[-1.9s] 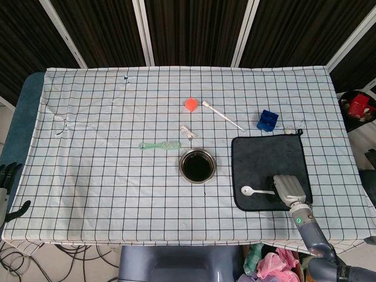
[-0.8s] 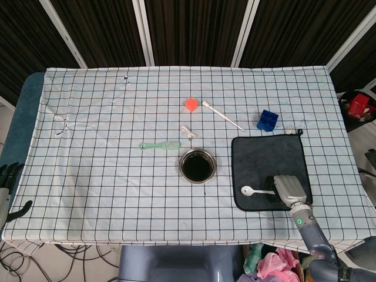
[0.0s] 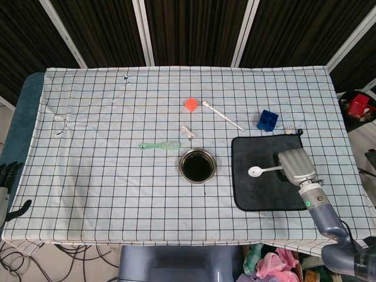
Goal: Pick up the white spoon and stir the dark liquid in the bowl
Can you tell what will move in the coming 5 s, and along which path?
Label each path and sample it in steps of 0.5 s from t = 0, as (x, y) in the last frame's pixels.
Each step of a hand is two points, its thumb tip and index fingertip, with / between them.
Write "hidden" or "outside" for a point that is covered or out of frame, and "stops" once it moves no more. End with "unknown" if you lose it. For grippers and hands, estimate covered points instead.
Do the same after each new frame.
white plastic spoon: (266, 170) (247, 157) (221, 146) (209, 151) (207, 156) (208, 160) (206, 164) (203, 162) (204, 156) (211, 157) (207, 168)
left robot hand: (30, 200)/(22, 163) (27, 194)/(16, 157) (23, 193)/(10, 156) (21, 193)/(7, 156) (20, 193)/(5, 156) stops
right robot hand: (280, 171)/(277, 164) (261, 156)/(257, 150) (231, 145)/(225, 139) (216, 150)/(209, 146) (213, 156)/(206, 153) (214, 160)/(207, 157) (210, 164)/(204, 162) (207, 162)/(201, 160) (209, 156)/(203, 154) (216, 157)/(209, 154) (211, 168)/(204, 166)

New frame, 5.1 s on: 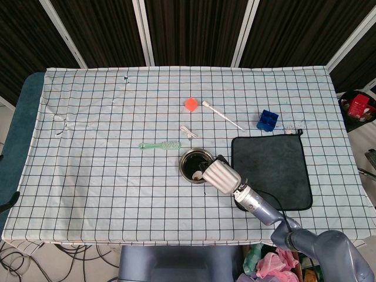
white plastic spoon: (206, 171) (199, 167) (201, 157) (208, 159) (201, 172) (199, 168) (203, 162) (204, 170) (199, 172) (196, 166) (201, 160)
right robot hand: (209, 171)/(202, 169) (202, 167)/(195, 166) (206, 157)/(199, 155) (212, 159)/(206, 157) (205, 173)/(198, 172) (203, 168)/(196, 166) (208, 162)/(202, 160) (209, 170)/(202, 169) (204, 172)/(196, 170) (201, 166)/(194, 165) (206, 160)/(199, 158)

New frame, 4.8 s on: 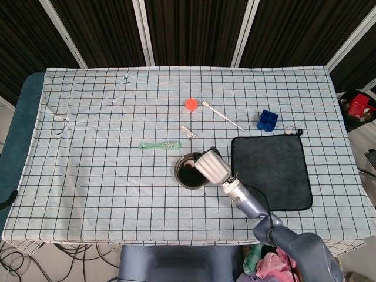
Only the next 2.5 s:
white plastic spoon: (197, 160) (206, 159) (202, 168) (199, 174) (196, 172) (196, 171)
right robot hand: (202, 160)/(196, 159) (211, 160)/(204, 157) (208, 168)/(199, 158) (209, 172)/(196, 154) (236, 170)/(222, 141) (296, 188)/(294, 150)

